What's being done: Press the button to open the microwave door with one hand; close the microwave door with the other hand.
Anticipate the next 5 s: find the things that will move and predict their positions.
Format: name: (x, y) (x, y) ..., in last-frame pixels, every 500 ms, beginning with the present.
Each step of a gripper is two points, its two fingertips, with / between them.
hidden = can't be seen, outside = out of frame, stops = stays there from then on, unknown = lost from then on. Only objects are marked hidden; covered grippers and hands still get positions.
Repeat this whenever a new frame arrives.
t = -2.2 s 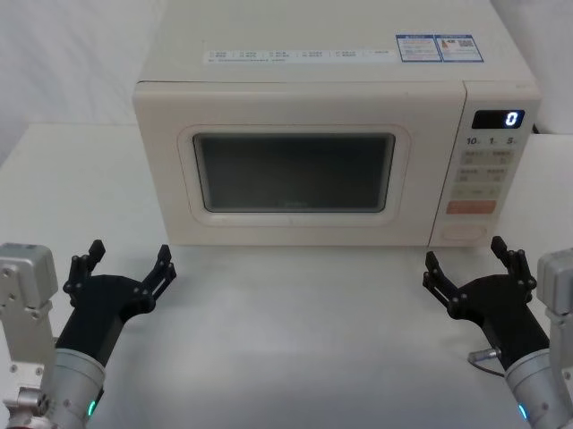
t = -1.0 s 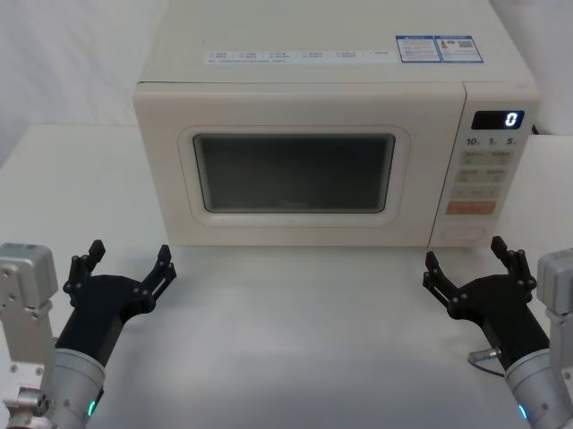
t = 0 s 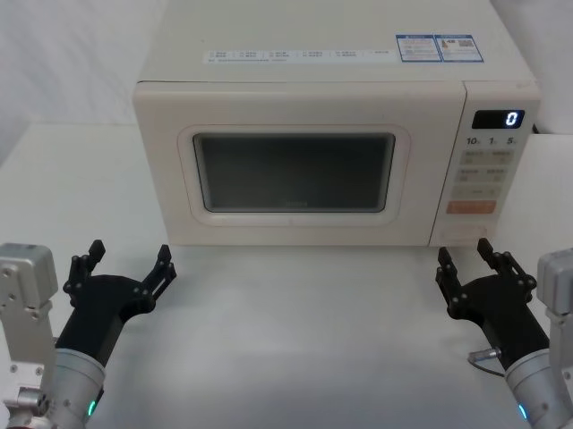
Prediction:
robot's right gripper: (447, 244)/(482, 236) (463, 244)/(470, 242) (466, 244)/(468, 244) (470, 239)/(471, 239) (476, 235)/(478, 234) (462, 235)/(464, 234) (457, 238)/(459, 238) (465, 230)/(467, 230) (470, 228)/(472, 227) (468, 228)/(469, 228) (465, 225)/(466, 225)

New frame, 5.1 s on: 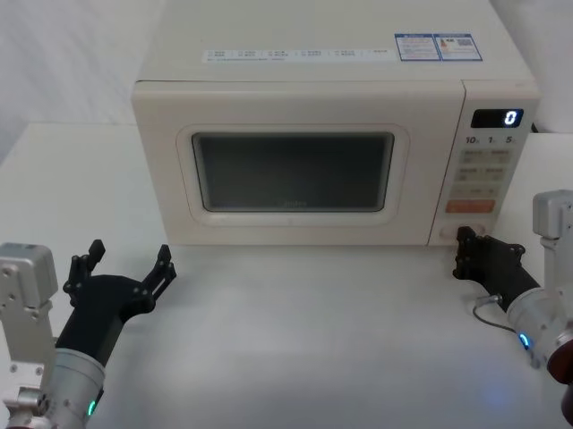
cream microwave door with window: (299, 162) (299, 177) (272, 226) (236, 254) (205, 258) (175, 263) stops
robot's right gripper: (464, 224)/(466, 224) (461, 219)/(462, 219) (460, 216)/(461, 216) (466, 218)/(468, 218) (474, 231)/(475, 231) (472, 236)/(473, 236) (486, 223)/(488, 222) (546, 194)/(548, 194) (559, 195)/(560, 195) (556, 196)/(558, 196) (542, 195)/(566, 191)

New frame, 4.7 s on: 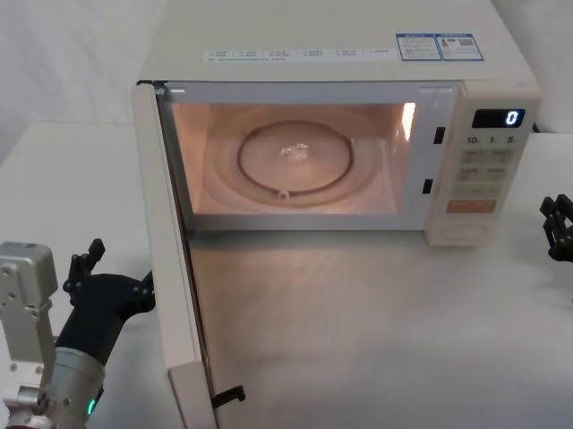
cream microwave door with window: (175, 263) (175, 263) (175, 263) (175, 263) (175, 263) (175, 263) (175, 263) (175, 263) (188, 261) (221, 258) (258, 244)
robot's left gripper: (101, 243)/(162, 247) (101, 243)/(162, 247) (101, 243)/(162, 247) (101, 243)/(162, 247) (102, 243)/(162, 247) (114, 243)/(150, 245) (126, 247)/(134, 247) (127, 247)/(128, 247) (98, 229)/(100, 230) (157, 232)/(159, 233) (250, 207)/(252, 208)
robot's right gripper: (551, 195)/(560, 194) (537, 195)/(571, 189) (527, 198)/outside stops

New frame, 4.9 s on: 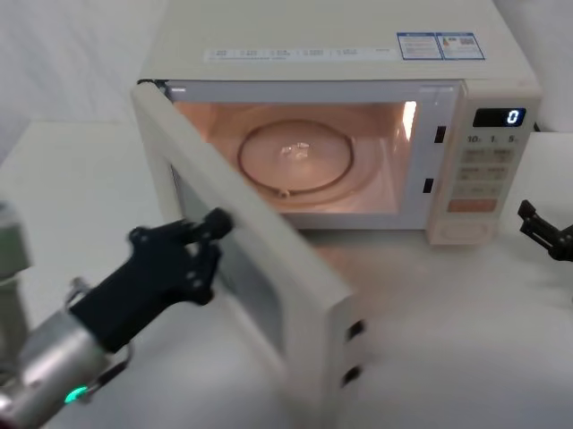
cream microwave door with window: (247, 255) (300, 202) (302, 182) (302, 173) (302, 170) (302, 168) (300, 166) stops
robot's left gripper: (230, 212)/(232, 213) (316, 179)/(318, 180) (366, 153)/(368, 154) (409, 139)/(411, 140) (431, 133)/(432, 134) (427, 126)/(428, 128) (419, 117)/(420, 118) (416, 114)/(418, 115) (412, 113)/(413, 114) (430, 114)/(432, 115) (390, 154)/(392, 155)

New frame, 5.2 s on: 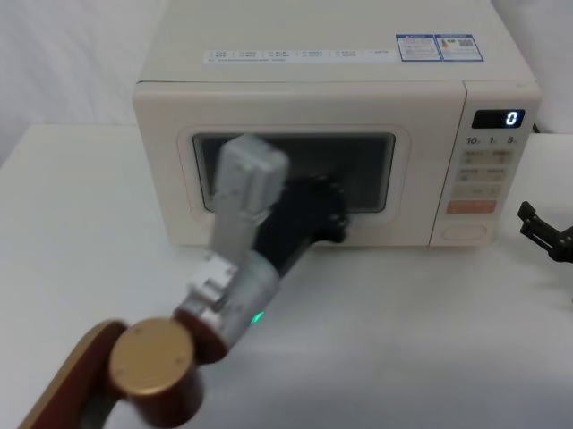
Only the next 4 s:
robot's left gripper: (339, 166)/(341, 166) (163, 193)/(165, 194) (93, 229)/(95, 229) (111, 234)/(113, 234) (121, 232)/(123, 232) (121, 231)/(123, 231) (114, 228)/(133, 228) (102, 227)/(146, 228) (95, 227)/(152, 229)

